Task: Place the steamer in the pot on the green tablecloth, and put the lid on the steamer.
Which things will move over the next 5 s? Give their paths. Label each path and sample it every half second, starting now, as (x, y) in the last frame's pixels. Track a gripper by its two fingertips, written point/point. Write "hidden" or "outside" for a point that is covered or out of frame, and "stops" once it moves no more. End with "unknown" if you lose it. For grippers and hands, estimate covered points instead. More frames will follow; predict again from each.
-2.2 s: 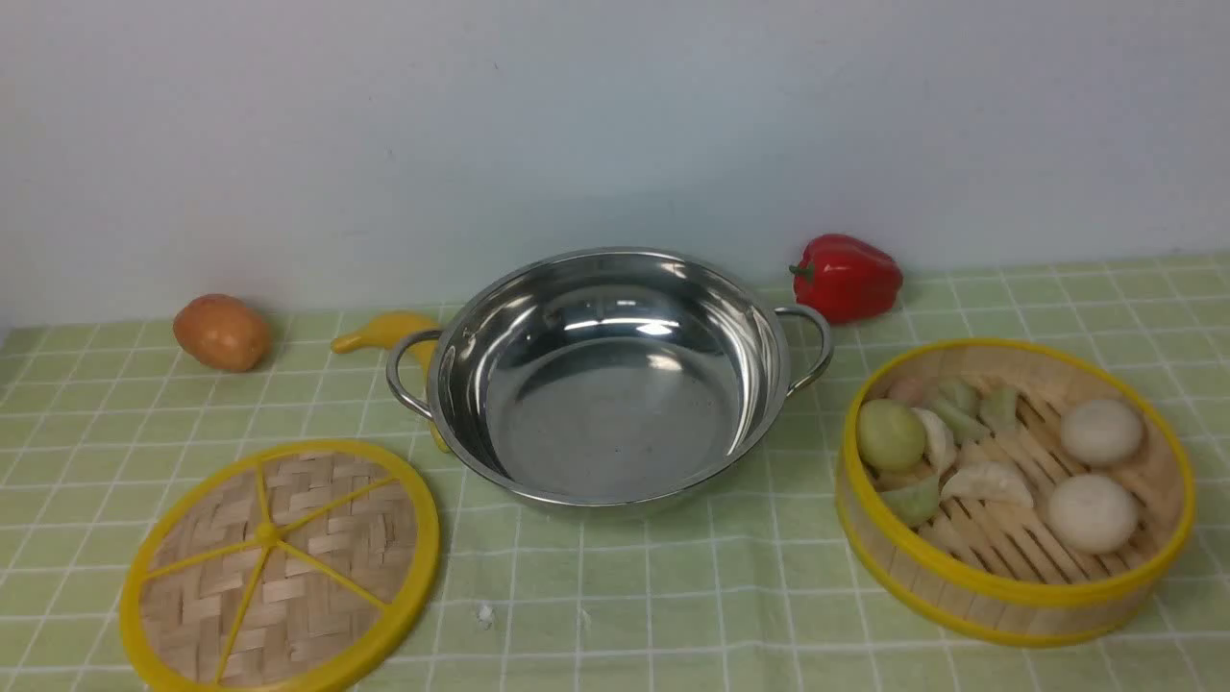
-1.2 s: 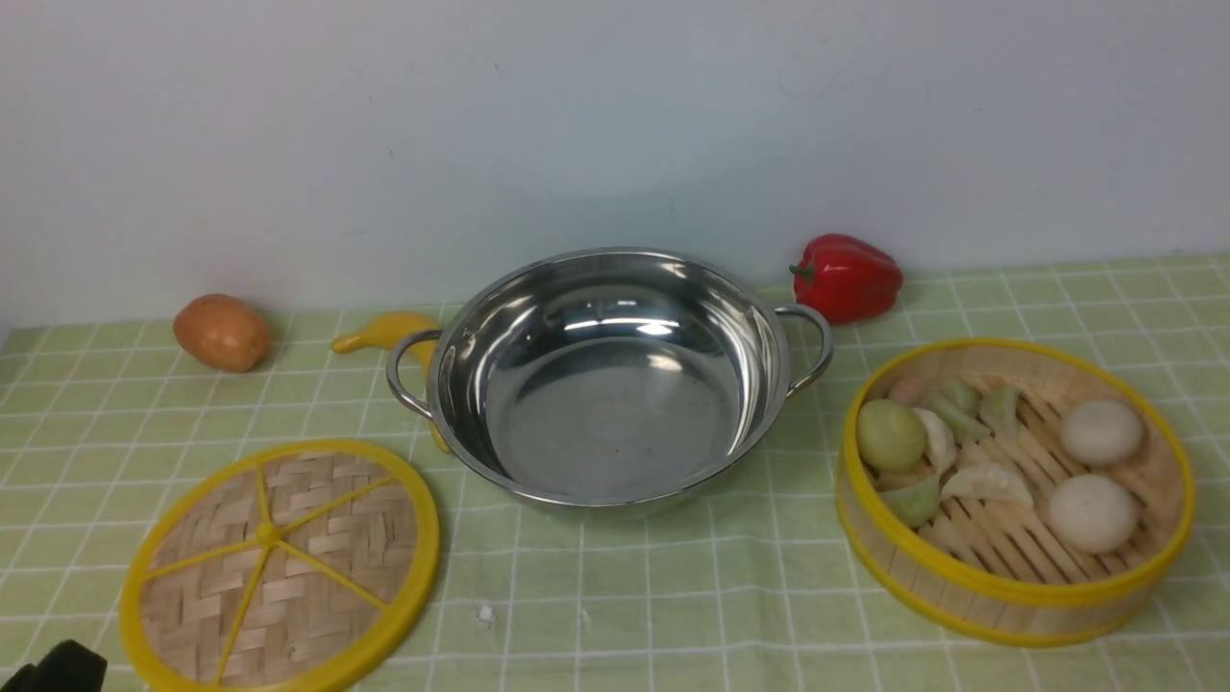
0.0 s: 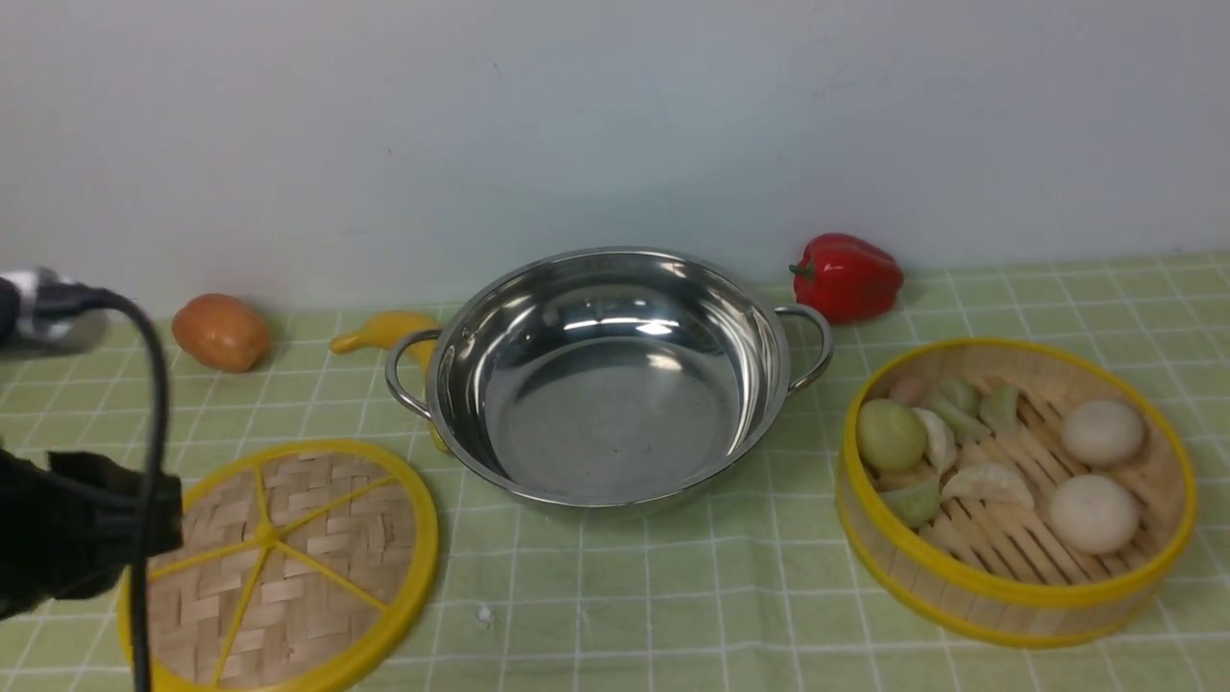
bamboo steamer with dumplings: (1015, 490) (1019, 501) (1024, 512) (1028, 523) (847, 419) (667, 315) (624, 313) (616, 337) (610, 363) (605, 373) (603, 373)
robot's left gripper: (113, 476)/(160, 474) (180, 592)/(211, 590) (180, 573)/(211, 572) (180, 573)/(210, 571) (180, 573)/(210, 572) (180, 573)/(210, 571) (180, 572)/(210, 571) (180, 572)/(210, 571) (180, 573)/(210, 571) (180, 570)/(210, 568) (200, 451)/(238, 447)
robot's right gripper: outside outside (1174, 471)/(1220, 479) (1175, 525)/(1187, 527) (1220, 345)/outside (805, 238)/(814, 238) (718, 288)/(726, 287) (719, 322)/(727, 321) (722, 328)/(730, 327) (706, 340)/(727, 339) (745, 144)/(817, 135)

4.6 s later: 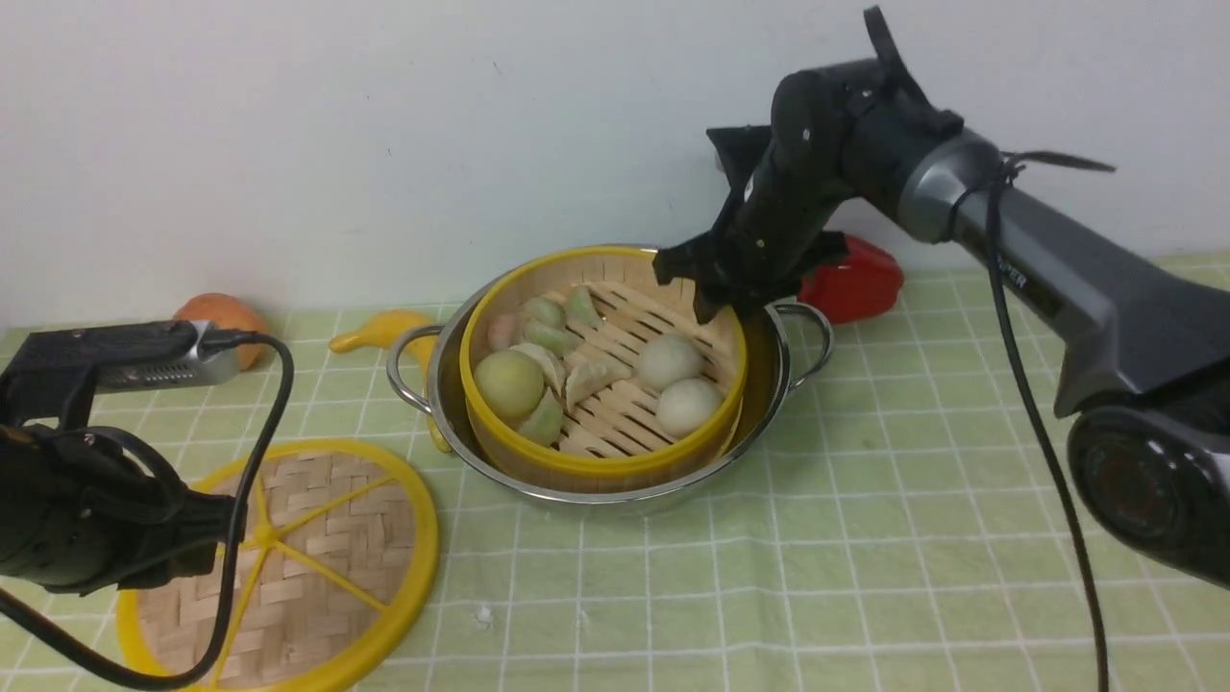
yellow-rimmed woven lid: (281, 567) (281, 567) (283, 567) (309, 549) (434, 458) (558, 367) (600, 337) (594, 336) (597, 326) (598, 334) (600, 338)
robot's left gripper: (180, 559)/(210, 558) (212, 446)/(255, 442) (262, 546)/(303, 541) (265, 546)/(285, 543) (267, 173)/(290, 177) (599, 281)/(616, 291) (602, 310)/(619, 320) (577, 314)/(594, 322) (587, 278)/(604, 286) (588, 305)/(605, 313) (591, 306)/(608, 314)
robot's right gripper: (697, 322)/(731, 320) (793, 94)/(870, 86) outside outside outside outside outside stops

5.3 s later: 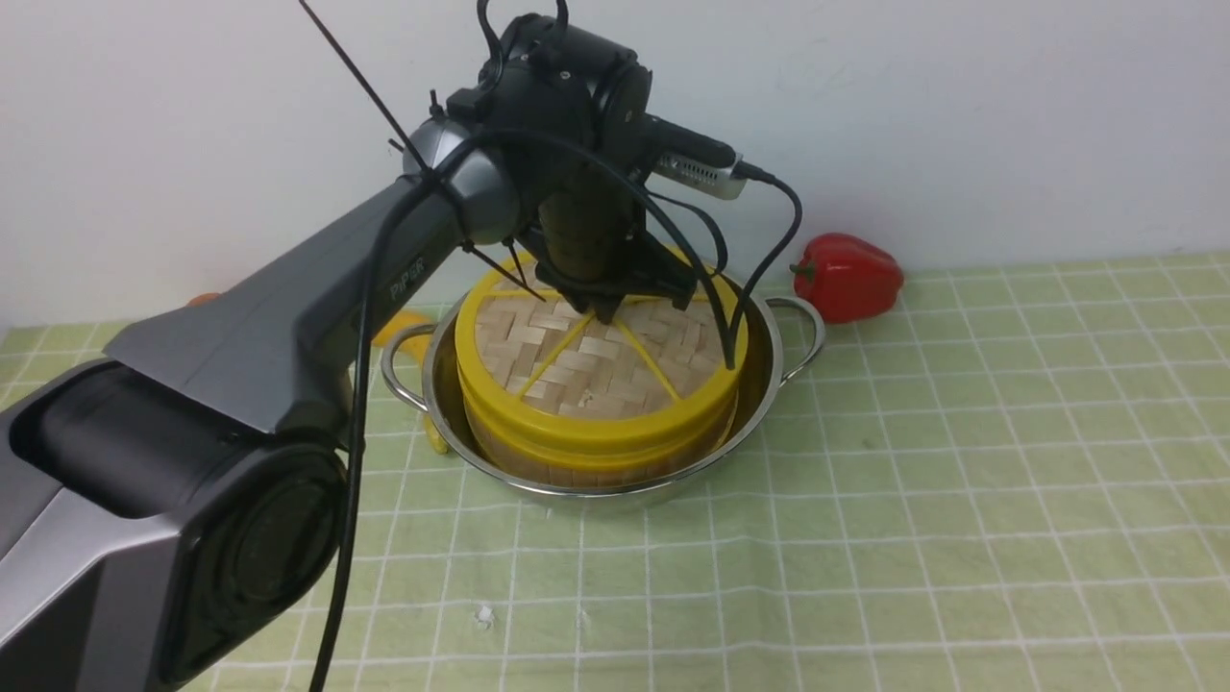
robot's left gripper: (597, 305)/(614, 312) (601, 305)/(618, 312) (594, 295)/(611, 302) (598, 288)/(616, 295) (588, 296)/(606, 303) (587, 296)/(605, 303) (586, 309)/(603, 317) (585, 309)/(602, 317) (573, 303)/(605, 317) (577, 296)/(608, 310) (575, 290)/(606, 305)

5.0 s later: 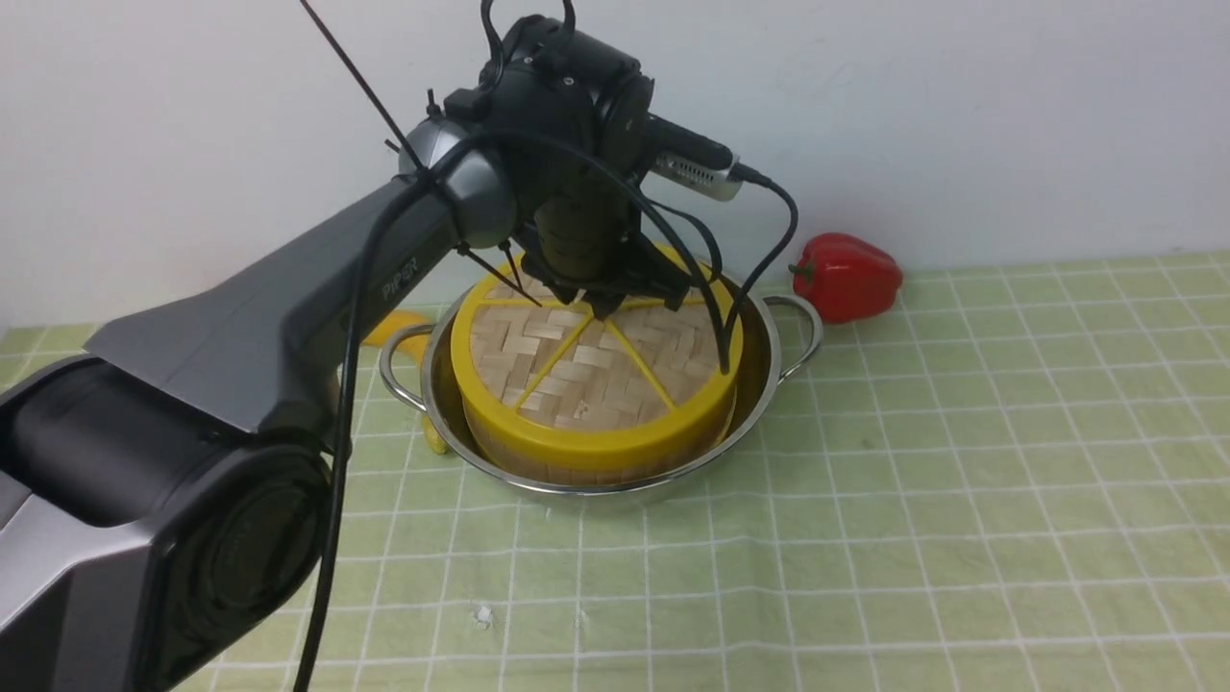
robot's left gripper: (575, 290)/(606, 305) (574, 277)/(607, 293) (623, 118)/(661, 131) outside outside outside outside (4, 682)/(21, 682) (17, 671)/(39, 671) stops

